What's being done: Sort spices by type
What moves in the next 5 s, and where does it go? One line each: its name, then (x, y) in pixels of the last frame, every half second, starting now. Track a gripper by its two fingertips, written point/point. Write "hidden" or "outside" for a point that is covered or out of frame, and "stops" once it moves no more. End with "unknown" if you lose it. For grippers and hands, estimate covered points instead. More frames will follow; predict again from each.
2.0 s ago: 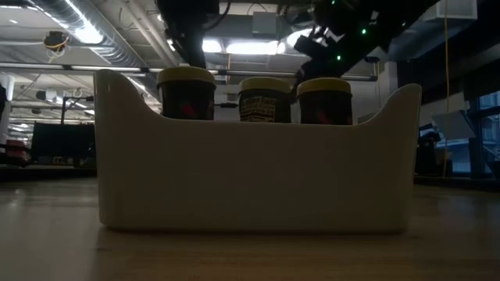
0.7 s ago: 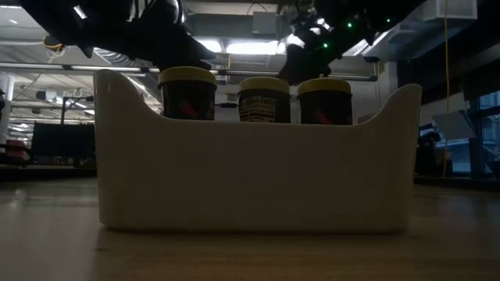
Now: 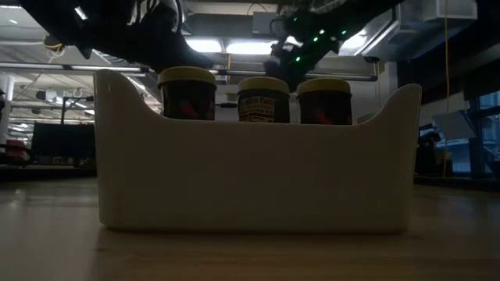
yellow-lidded spice jar: hidden hidden hidden hidden hidden (270, 56) (274, 30) (300, 6) (311, 19) (318, 70) (327, 122)
robot's left gripper: (209, 72)/(213, 65) (208, 75)/(212, 68) (208, 74)/(212, 68) (208, 74)/(212, 68) (208, 74)/(212, 68) (208, 75)/(212, 68) (209, 74)/(211, 64) (207, 73)/(205, 60) (205, 71)/(201, 56) stops
robot's right gripper: (260, 87)/(273, 90) (252, 125)/(265, 126) (252, 138)/(266, 137) (251, 144)/(261, 143) (252, 128)/(259, 127) (254, 67)/(258, 70) (264, 1)/(261, 18) outside outside (305, 18)/(293, 47) (314, 80)/(302, 93)

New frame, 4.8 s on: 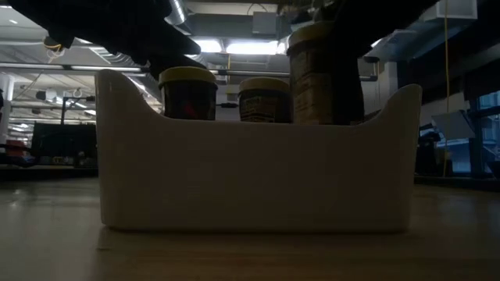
yellow-lidded spice jar: (322, 105) (331, 138) (334, 139) (337, 140) stops
robot's right gripper: (308, 59)/(297, 76) (321, 96)/(308, 105) (318, 97)/(308, 111) (339, 22)/(318, 59) outside/(356, 2) outside/(409, 12) outside/(479, 56) outside outside outside outside

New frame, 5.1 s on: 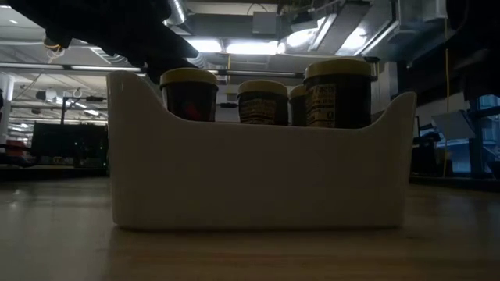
spice bottle with green label: hidden hidden hidden (455, 119) (425, 117) (395, 116) hidden hidden (373, 128) hidden hidden
robot's left gripper: (202, 73)/(197, 56) (202, 73)/(197, 56) (202, 73)/(197, 56) (203, 73)/(197, 56) (224, 81)/(222, 64) (286, 89)/(291, 73) (340, 127)/(353, 121) (353, 149)/(357, 149) (359, 146)/(361, 145) (355, 148)/(357, 147) (273, 139)/(273, 139)
robot's right gripper: outside outside outside outside/(491, 94) (441, 84)/(425, 87) (417, 102)/(403, 102) (410, 108)/(396, 107) (407, 107)/(393, 107) (386, 104)/(376, 103) (381, 116)/(373, 113) (380, 122)/(371, 121)

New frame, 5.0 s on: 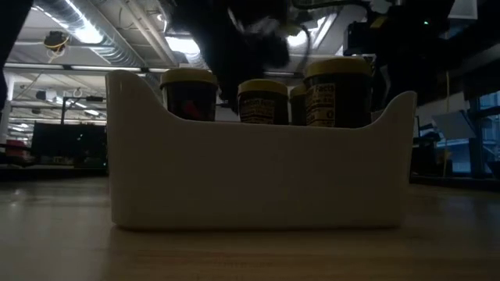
robot's left gripper: (273, 139)/(273, 139) (230, 103)/(230, 102) (210, 78)/(209, 78) (165, 70)/(163, 69) (162, 83)/(160, 82) (180, 70)/(178, 68) (165, 36)/(153, 17) outside outside stops
robot's right gripper: (380, 122)/(371, 121) (368, 120)/(360, 120) (370, 75)/(360, 84) (377, 109)/(370, 117) (368, 121)/(362, 128) (366, 123)/(362, 126) (334, 60)/(331, 72) outside/(271, 0) outside outside outside

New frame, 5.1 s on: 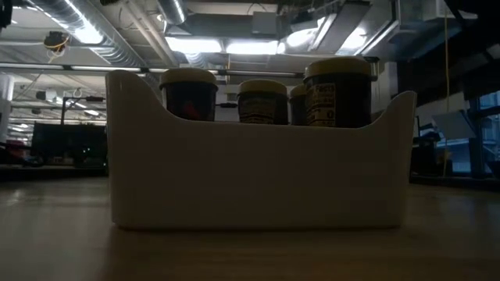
dark bottle with black cap: hidden (6, 106) (5, 125) (5, 125) (5, 125) (5, 125) (6, 124) (10, 123) (12, 123) hidden hidden
robot's left gripper: outside outside outside outside outside outside (31, 54)/outside (44, 83)/outside (25, 67)/outside outside outside

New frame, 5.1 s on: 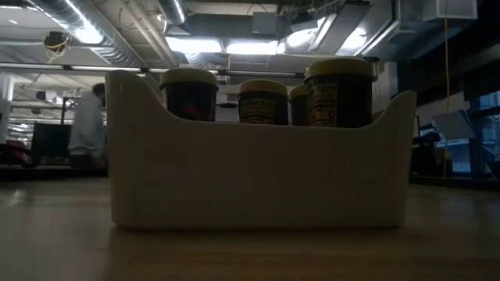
robot's left gripper: outside outside outside outside outside outside (121, 8)/outside (149, 57)/(151, 61) (134, 85)/(146, 92) (121, 108)/(136, 115) (118, 117)/(135, 123)
robot's right gripper: outside outside outside outside outside outside outside (276, 62)/(295, 41) (304, 92)/(316, 68) (320, 111)/(330, 82) (318, 111)/(329, 82)

